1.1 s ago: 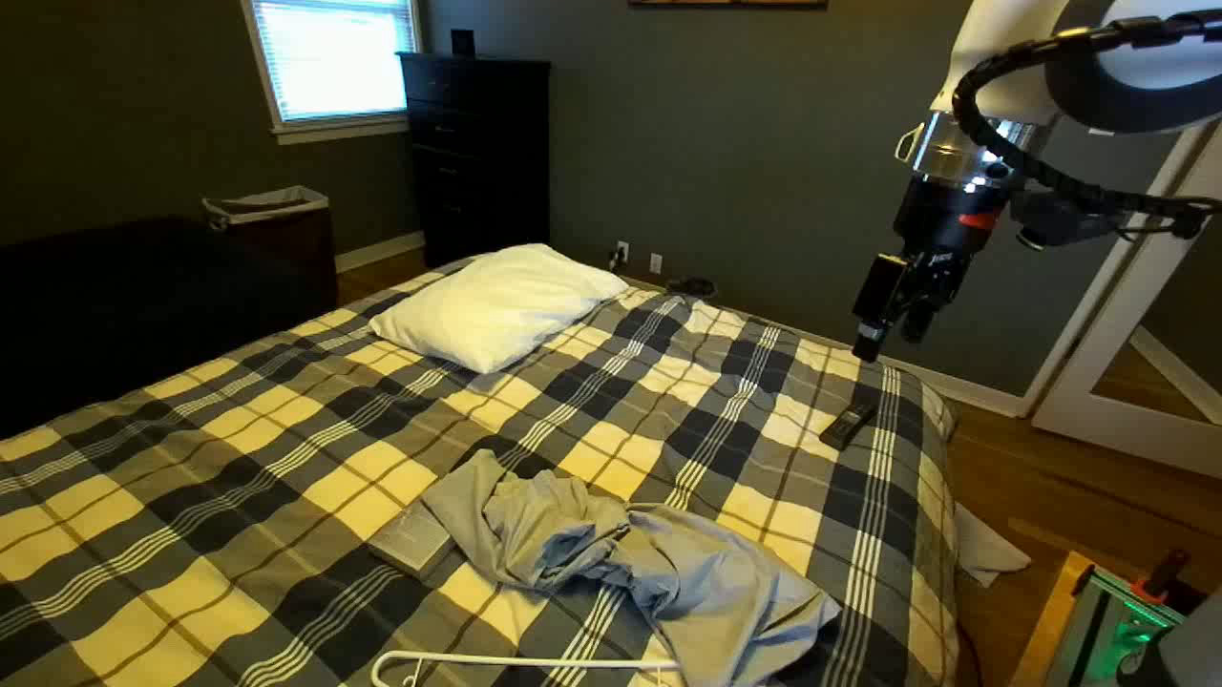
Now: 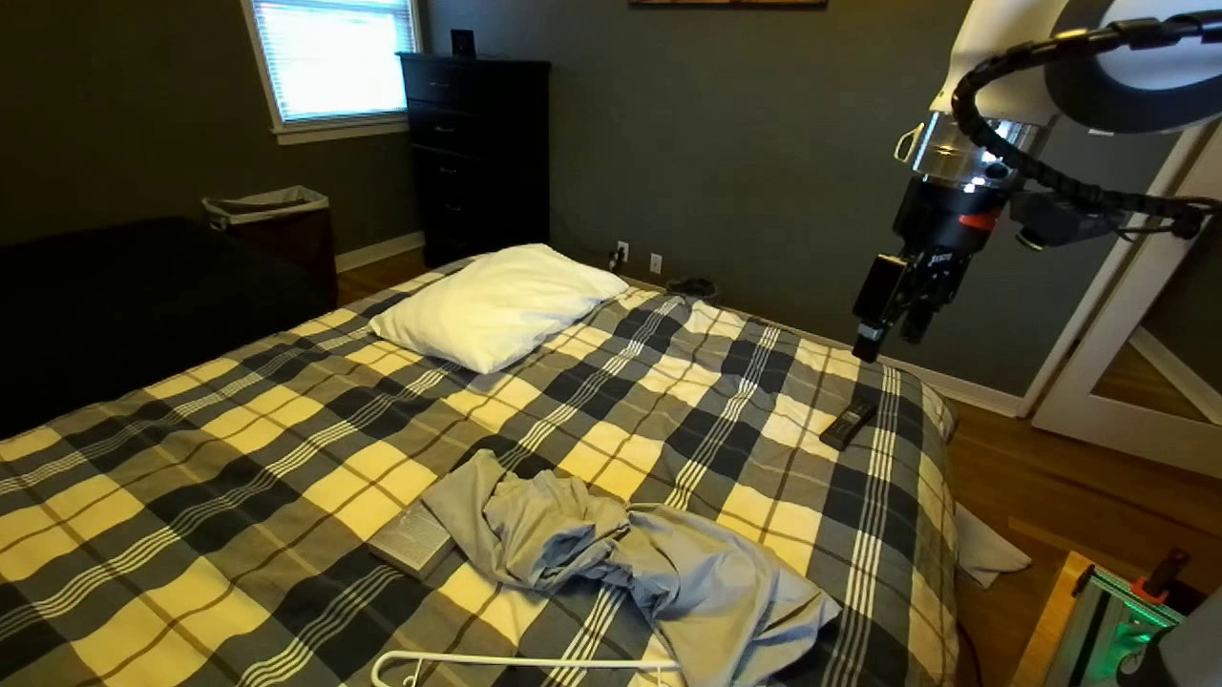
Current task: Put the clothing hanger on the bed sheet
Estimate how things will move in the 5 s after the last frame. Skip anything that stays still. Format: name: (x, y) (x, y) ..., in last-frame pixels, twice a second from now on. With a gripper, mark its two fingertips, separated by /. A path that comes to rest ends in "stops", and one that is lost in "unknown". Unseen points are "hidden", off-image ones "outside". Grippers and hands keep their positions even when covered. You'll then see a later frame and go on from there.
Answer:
white plastic clothes hanger: (519, 679) (519, 679) (519, 679) (519, 679) (519, 679) (519, 679) (519, 679) (519, 679) (516, 677) (494, 663) (472, 649)
gripper: (907, 340)/(865, 358) (813, 409)/(783, 437) (749, 506)/(728, 557) (703, 491)/(697, 547) (607, 571)/(619, 636) (577, 588)/(590, 653) (553, 610)/(564, 675) (560, 642)/(567, 682) (562, 653)/(564, 670) (544, 670)/(545, 676) (517, 628)/(517, 633)

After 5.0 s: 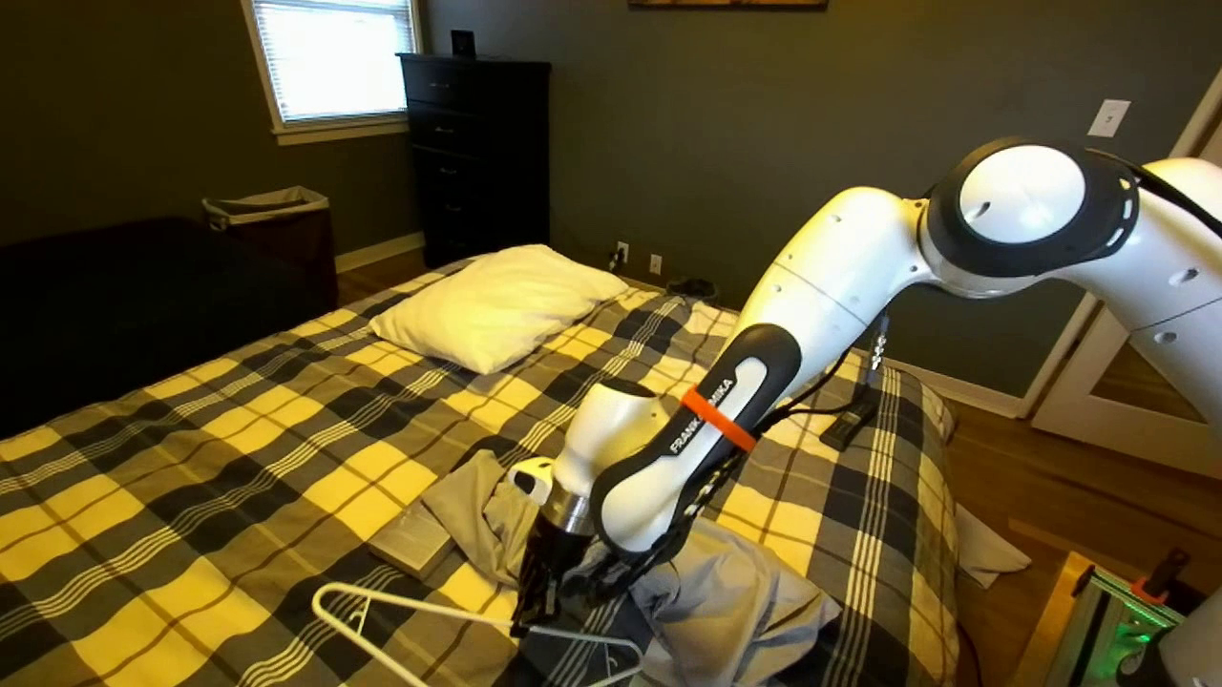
white plastic clothes hanger: (472, 649) (461, 578) (450, 507) (454, 441) (535, 410) (641, 440) (673, 510) (661, 519) (642, 511) (624, 522) (615, 536)
gripper: (517, 628)/(517, 633) (508, 571)/(510, 576) (474, 499)/(473, 504) (497, 432)/(495, 436) (581, 394)/(578, 397) (685, 438)/(683, 441) (705, 490)/(703, 493) (687, 486)/(685, 490) (663, 470)/(661, 473) (649, 505)/(647, 508) (632, 486)/(619, 500)

